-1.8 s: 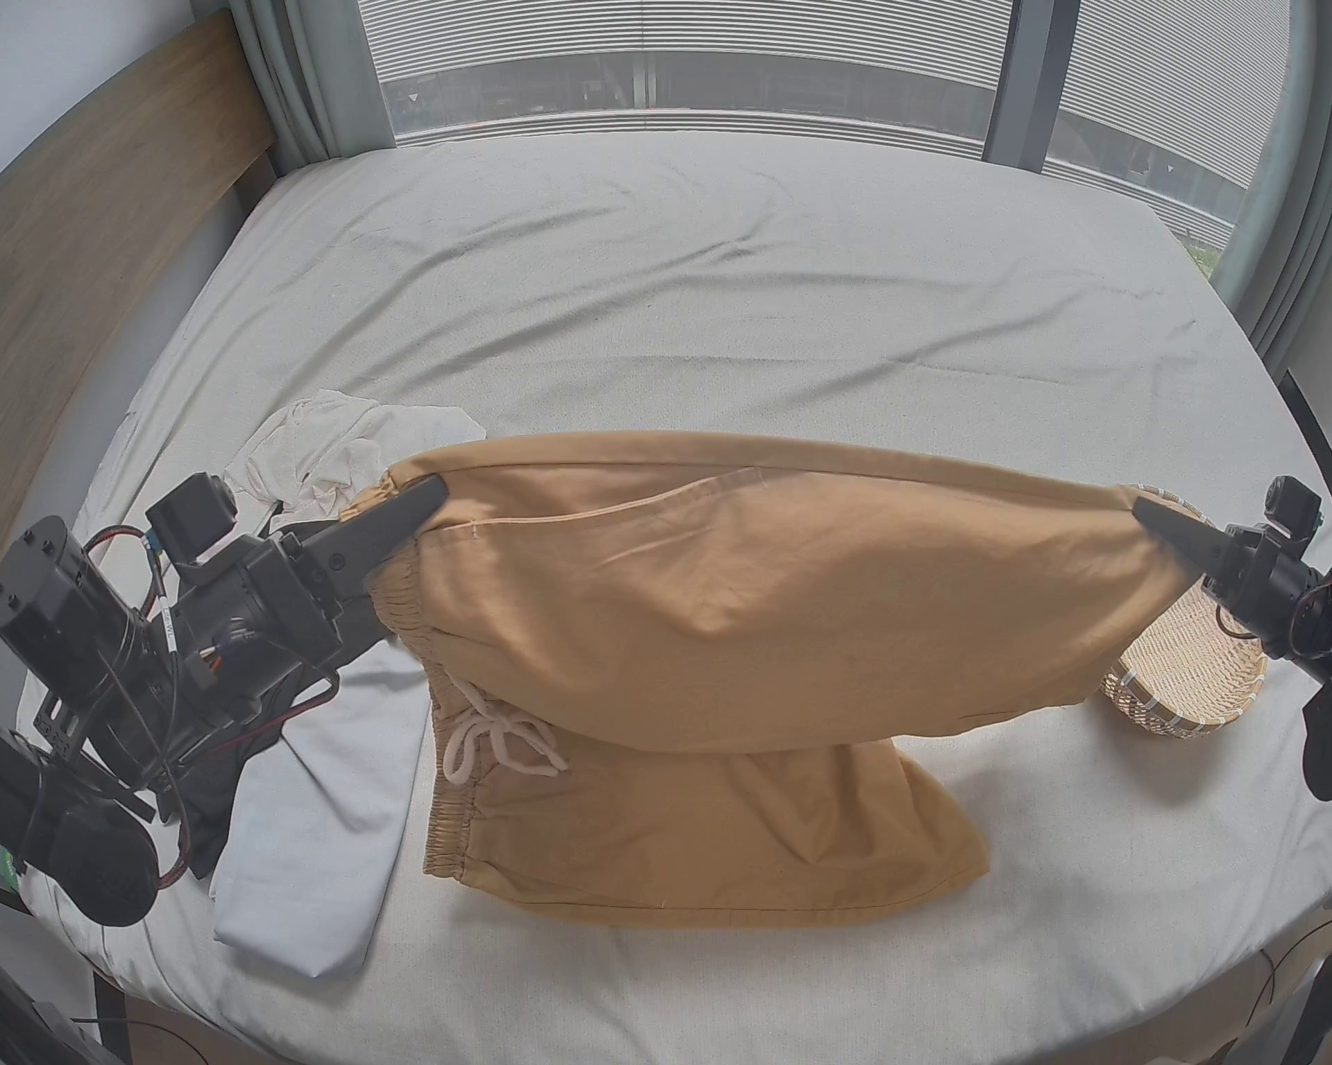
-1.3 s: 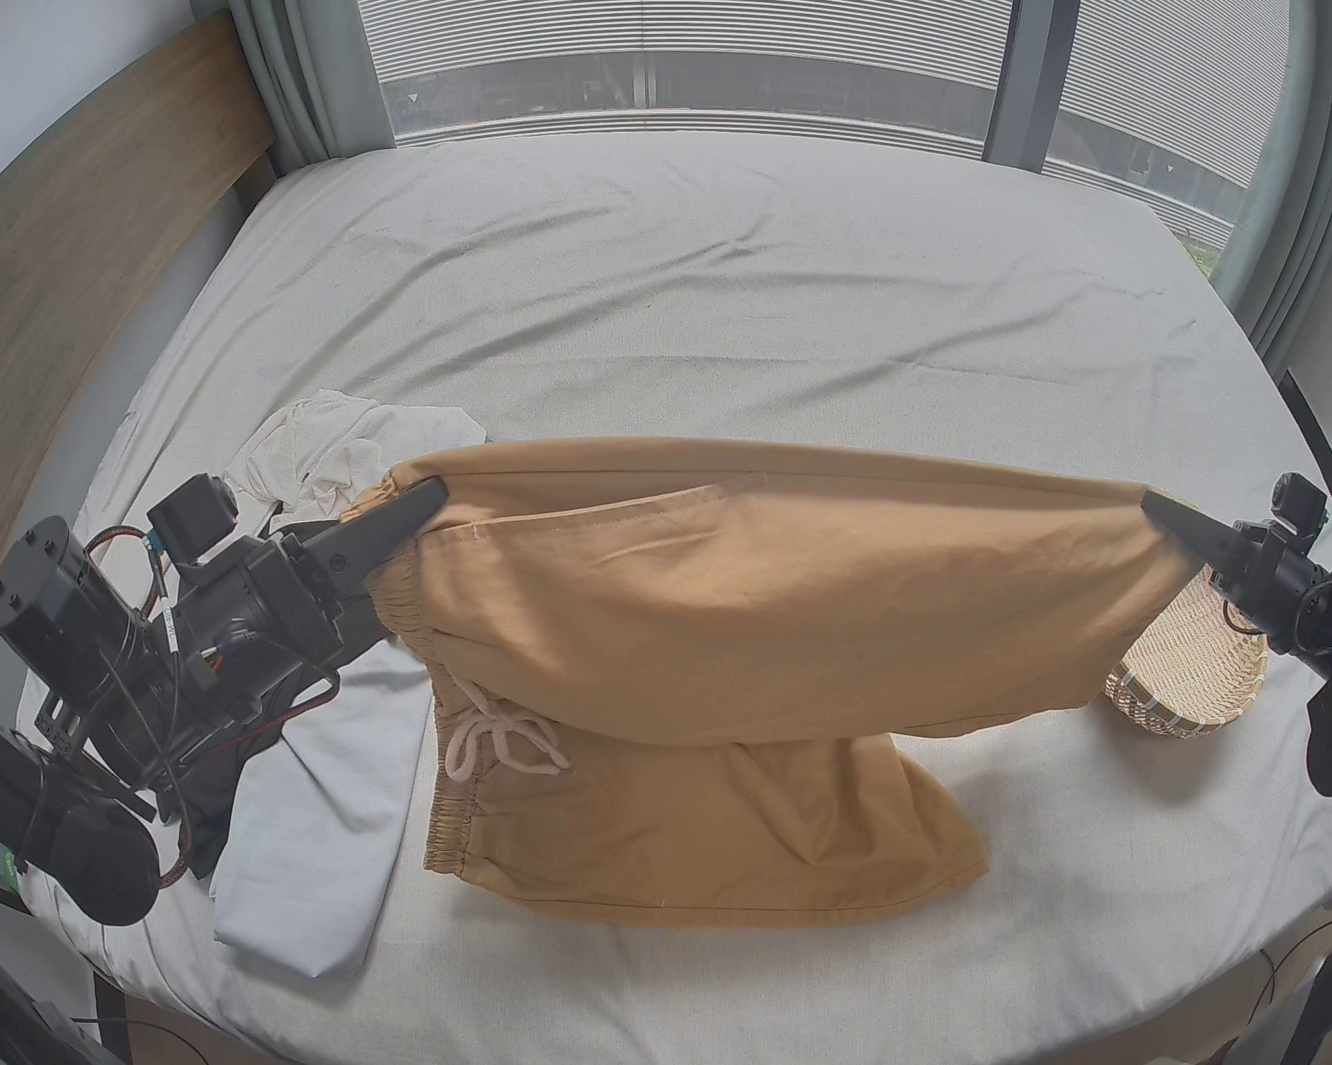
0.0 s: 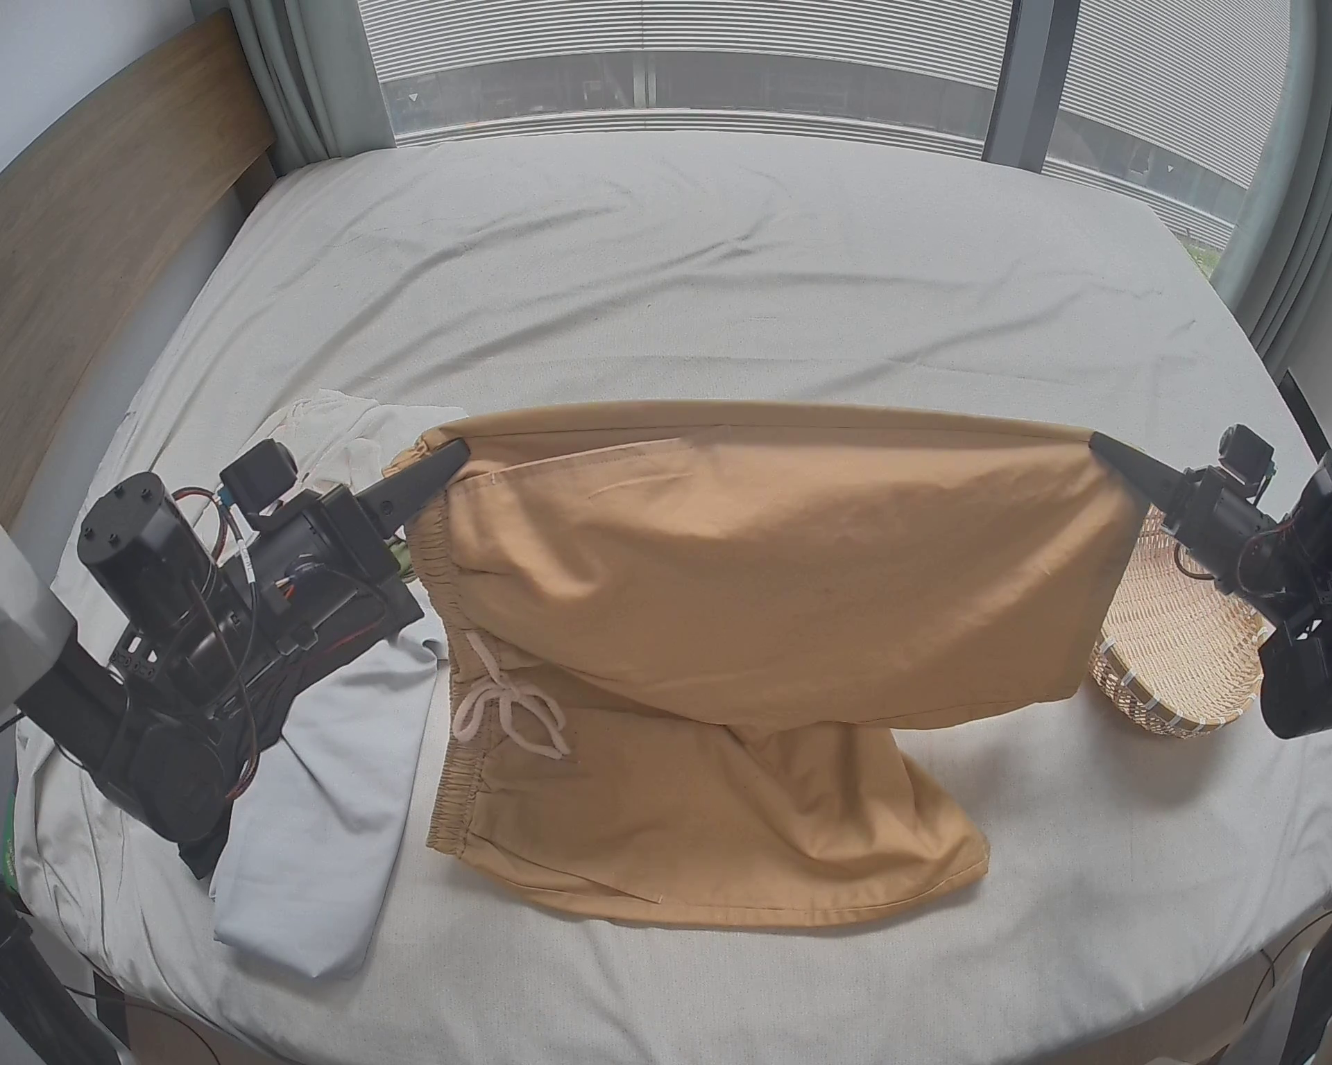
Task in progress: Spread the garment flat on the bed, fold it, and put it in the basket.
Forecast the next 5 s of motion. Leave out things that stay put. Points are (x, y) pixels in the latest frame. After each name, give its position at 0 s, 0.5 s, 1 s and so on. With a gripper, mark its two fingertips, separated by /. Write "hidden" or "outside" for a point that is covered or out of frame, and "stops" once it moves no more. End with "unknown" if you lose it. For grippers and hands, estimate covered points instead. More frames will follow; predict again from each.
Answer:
tan drawstring shorts: (739, 634) (739, 631) (739, 629) (731, 638) (718, 662) (713, 680) stops
robot's left gripper: (454, 445)/(457, 444) (473, 436)/(476, 435) (483, 424)/(486, 423) (485, 426)/(503, 418) (464, 448)/(508, 421) (444, 542)/(494, 523) (427, 618)/(471, 619) (442, 630)/(487, 637) (446, 631)/(491, 638) stops
robot's right gripper: (1097, 429)/(1097, 429) (1072, 416)/(1073, 417) (1051, 413)/(1051, 413) (1035, 408)/(1036, 409) (1027, 417)/(1037, 432) (997, 515)/(1016, 516) (992, 621)/(1014, 614) (968, 716)/(998, 690) (946, 784)/(975, 755) (922, 815)/(949, 785) (929, 797)/(931, 795)

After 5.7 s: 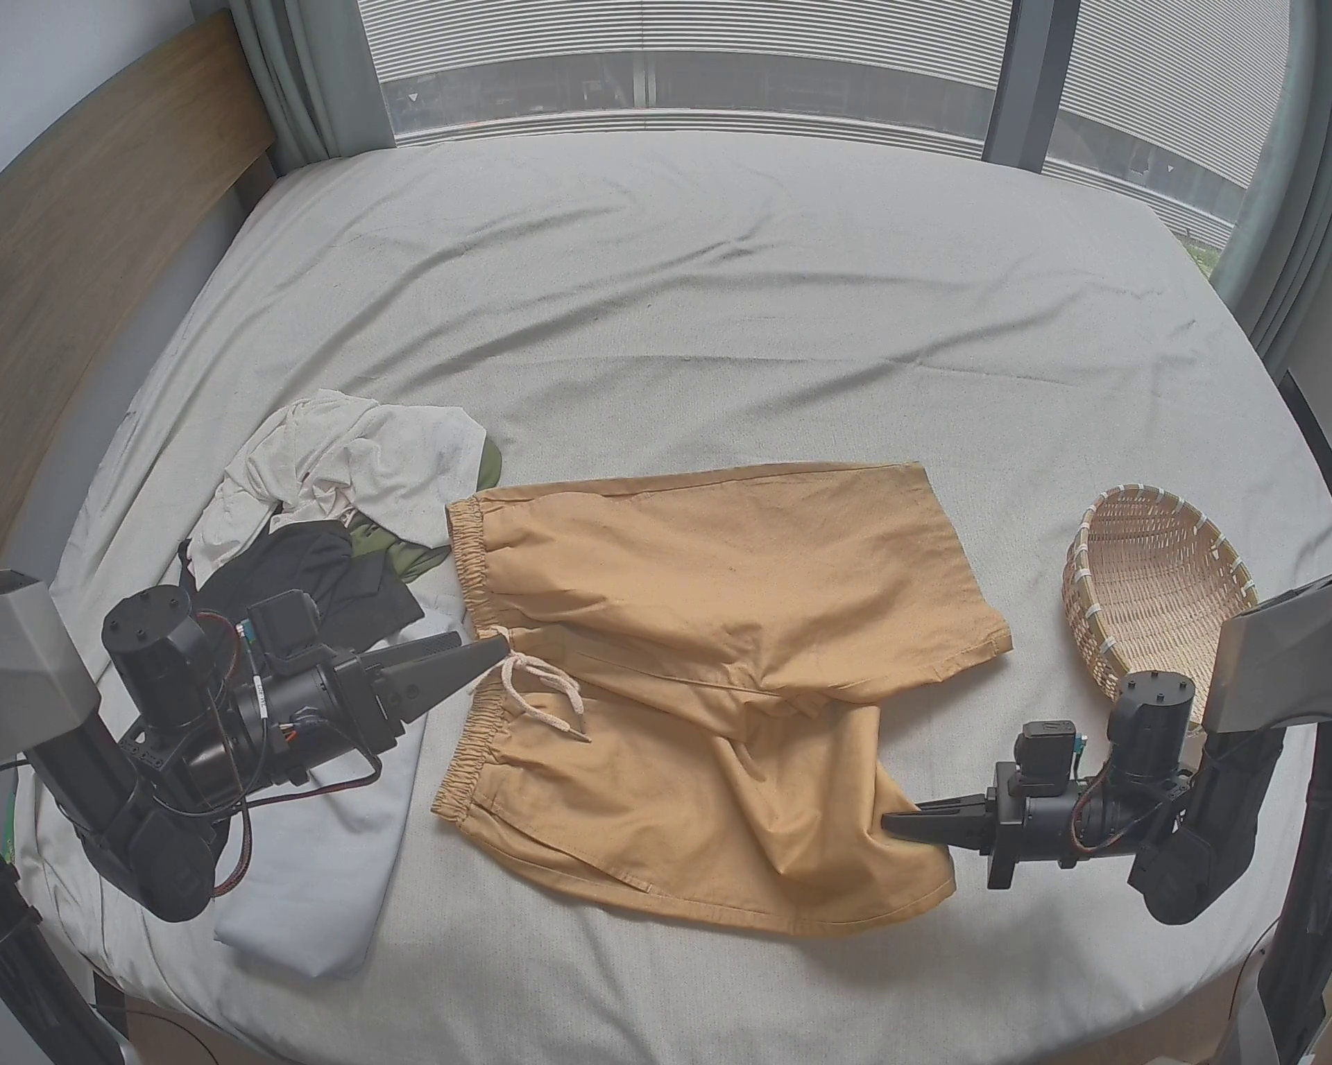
tan drawstring shorts: (710, 684) (699, 676) (691, 670) stops
robot's right gripper: (879, 814)/(880, 811) (803, 767)/(805, 764) (727, 773)/(729, 770) (704, 751)/(707, 749) (687, 786)/(729, 741) (786, 760)/(830, 724) (832, 777)/(878, 747) (817, 785)/(866, 755) (789, 802)/(836, 779) (801, 782)/(803, 780) (853, 741)/(856, 740)

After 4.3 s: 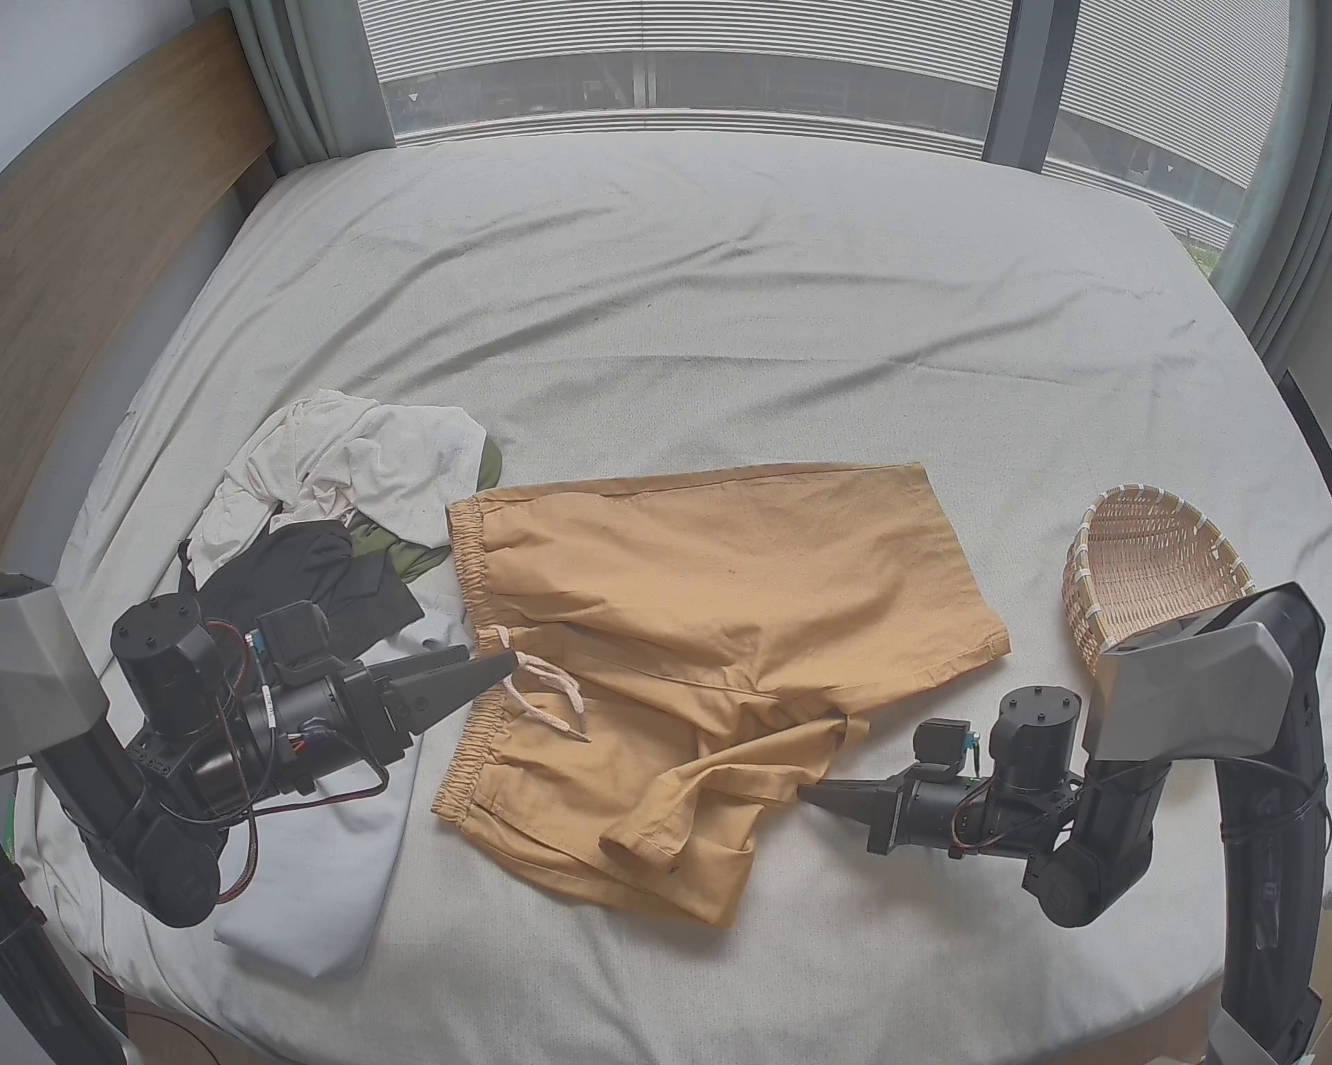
tan drawstring shorts: (687, 666) (687, 663) (697, 670) (708, 680) (705, 678) (703, 676) (703, 676) (708, 679) (718, 689) stops
robot's right gripper: (801, 783)/(805, 781) (817, 764)/(820, 763) (908, 714)/(910, 714) (937, 713)/(942, 711) (929, 716)/(976, 705) (922, 740)/(969, 729) (934, 751)/(937, 750) (969, 722)/(971, 722) (992, 697)/(995, 696) (1001, 675)/(1003, 675) (983, 678)/(1013, 676)

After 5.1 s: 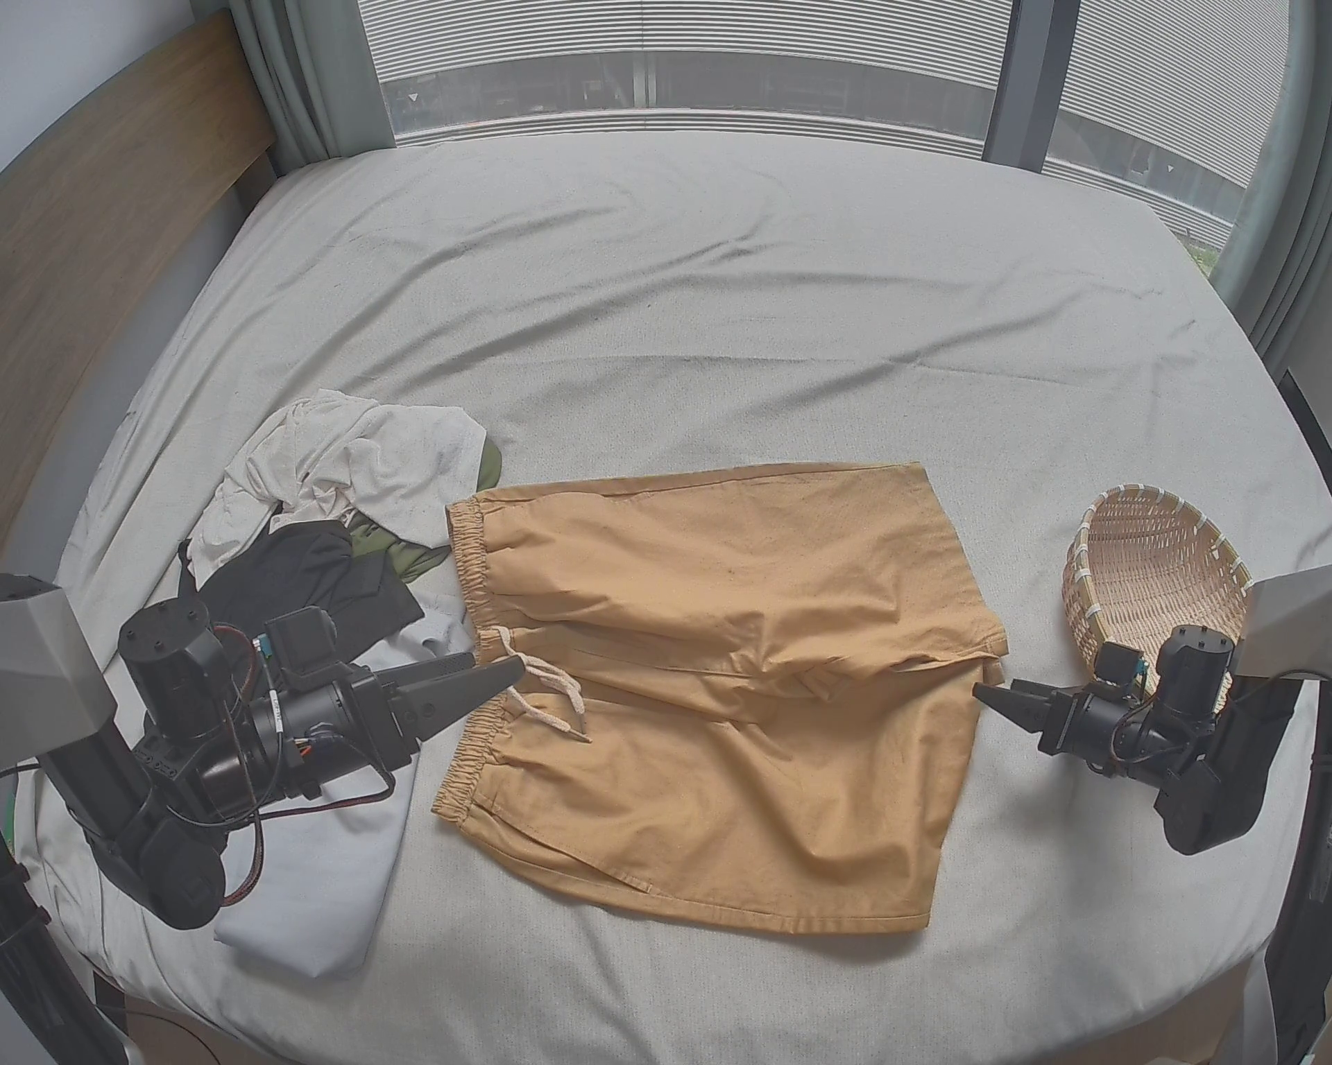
robot's left gripper: (470, 656)/(517, 666) (470, 656)/(516, 666) (469, 654)/(516, 664) (469, 653)/(515, 663) (469, 655)/(515, 664) (470, 656)/(516, 665) (465, 648)/(512, 657) (460, 638)/(506, 648) stops
robot's right gripper: (976, 689)/(1018, 686) (933, 779)/(979, 769) (938, 802)/(950, 799) (961, 790)/(964, 790) (947, 768)/(950, 767) (942, 775)/(947, 773) (937, 810)/(982, 791) (895, 871)/(943, 844) (848, 878)/(893, 856) (867, 859)/(905, 834) (899, 816)/(925, 797)

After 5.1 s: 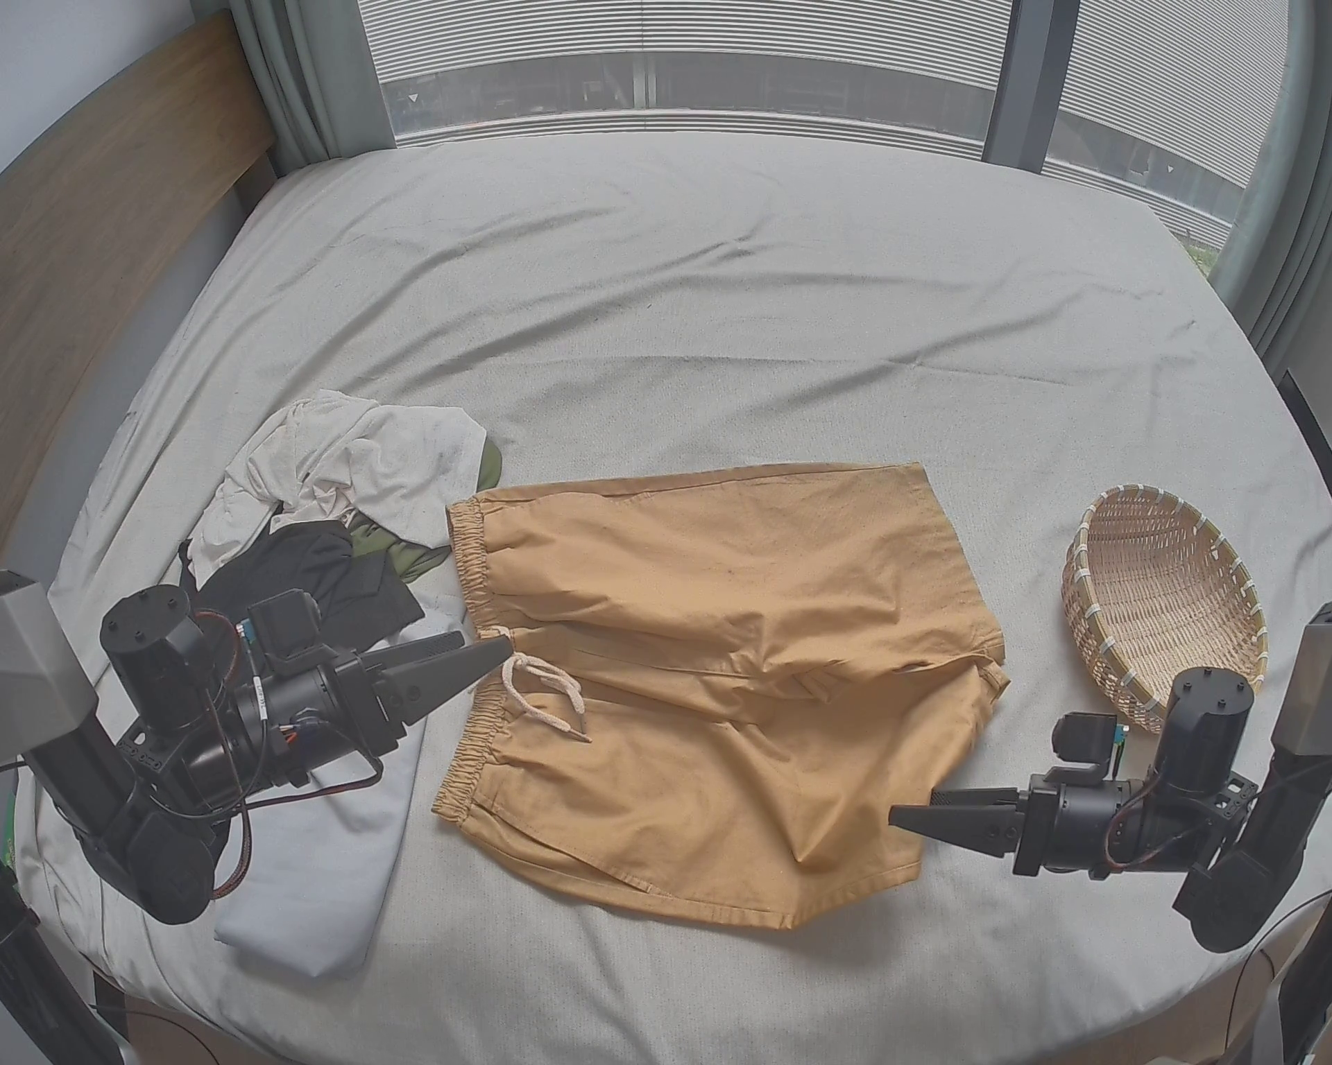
robot's right gripper: (889, 801)/(917, 784) (812, 762)/(846, 751) (787, 819)/(828, 807) (752, 803)/(800, 793) (740, 791)/(789, 782) (730, 805)/(782, 795) (764, 797)/(767, 797) (863, 812)/(866, 812) (959, 840)/(961, 840) (1010, 853)/(1013, 852) (1026, 871)/(1029, 870)

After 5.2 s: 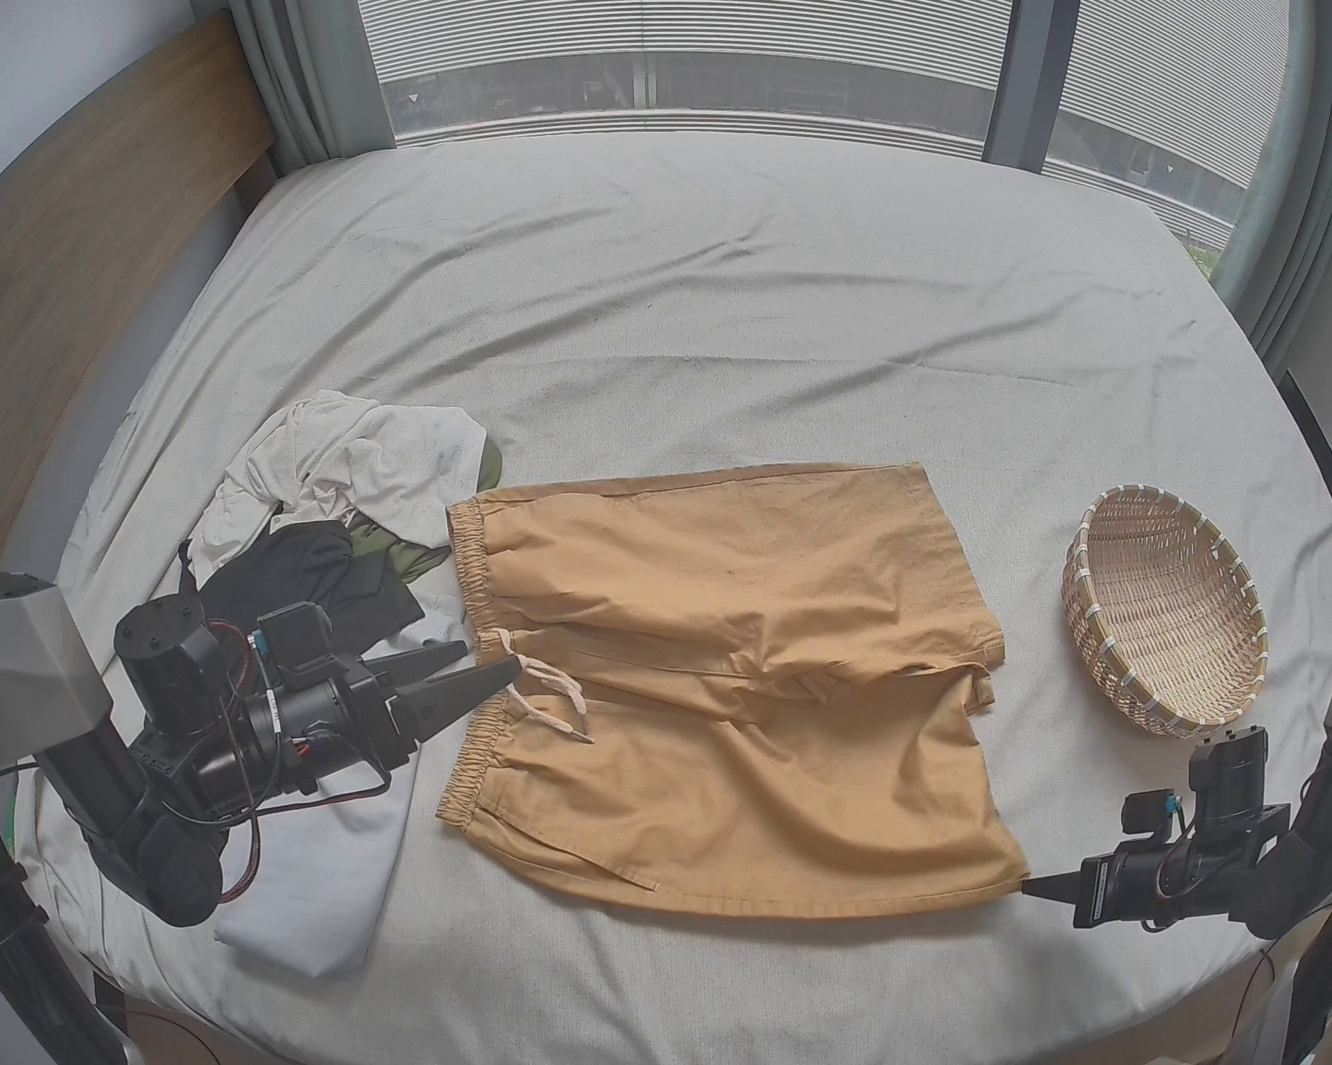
robot's left gripper: (462, 645)/(513, 664) (458, 637)/(508, 657) (455, 637)/(506, 656) (430, 625)/(503, 678) (428, 637)/(500, 685) (430, 639)/(502, 687) (432, 646)/(504, 693) (421, 673)/(492, 717) (394, 730)/(461, 760) (416, 797)/(483, 819) (439, 801)/(505, 803)
robot's right gripper: (1025, 884)/(1032, 882) (1012, 765)/(1070, 761) (973, 680)/(1031, 685) (953, 687)/(1011, 693) (968, 678)/(1008, 686) (989, 686)/(992, 686) (1025, 651)/(1028, 652) (1016, 633)/(1018, 634) (967, 644)/(1028, 655) (983, 666)/(1044, 671) (1001, 664)/(1061, 669)

